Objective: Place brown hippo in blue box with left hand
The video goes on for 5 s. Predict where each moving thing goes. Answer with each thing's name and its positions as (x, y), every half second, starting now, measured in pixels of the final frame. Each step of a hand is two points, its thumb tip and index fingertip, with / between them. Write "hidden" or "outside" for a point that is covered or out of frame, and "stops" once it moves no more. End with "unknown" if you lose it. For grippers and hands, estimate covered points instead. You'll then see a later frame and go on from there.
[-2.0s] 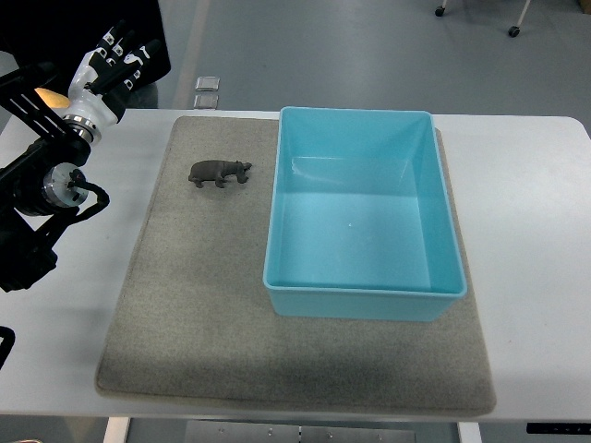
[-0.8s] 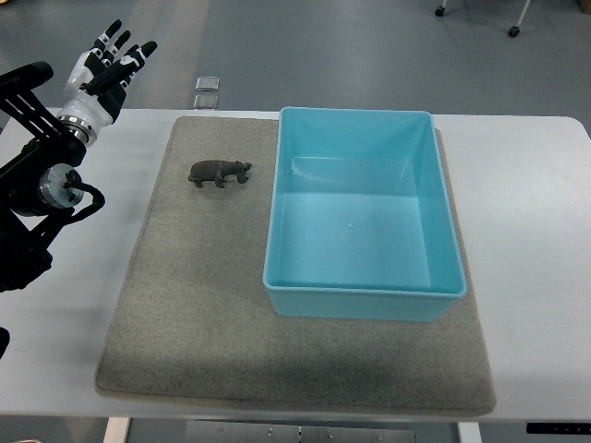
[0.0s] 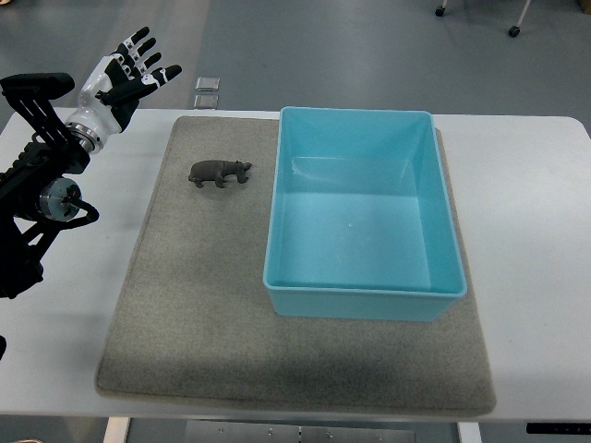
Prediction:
brown toy hippo: (220, 173) (220, 173) (220, 173) (220, 173) (220, 173) (220, 173) (220, 173) (219, 174) (220, 169) (221, 163) (248, 108)
left robot hand: (178, 69)/(146, 30) (194, 107)/(179, 57) (210, 145)/(212, 84) (221, 177)/(239, 107) (219, 187)/(247, 122) (202, 188)/(231, 131) (202, 188)/(226, 150) (206, 187)/(225, 161) (209, 181)/(226, 158) (211, 173)/(227, 152) (236, 120)/(254, 94)

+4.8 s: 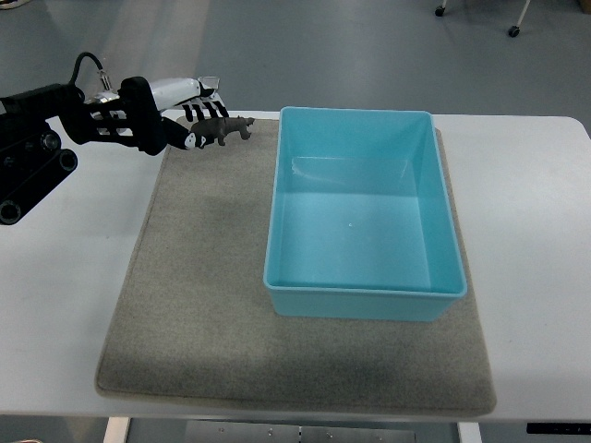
brown toy hippo: (222, 130) (282, 80) (340, 162) (372, 223) (369, 235) stops
left robot hand: (211, 140)/(227, 118) (268, 92)/(289, 63) (325, 172)/(349, 149) (357, 229)/(383, 212) (355, 240)/(382, 222) (358, 226)/(395, 185) (349, 180)/(385, 110) (282, 80)/(265, 36) (219, 37)/(177, 10) (169, 47)/(127, 28) (167, 67)/(126, 51)

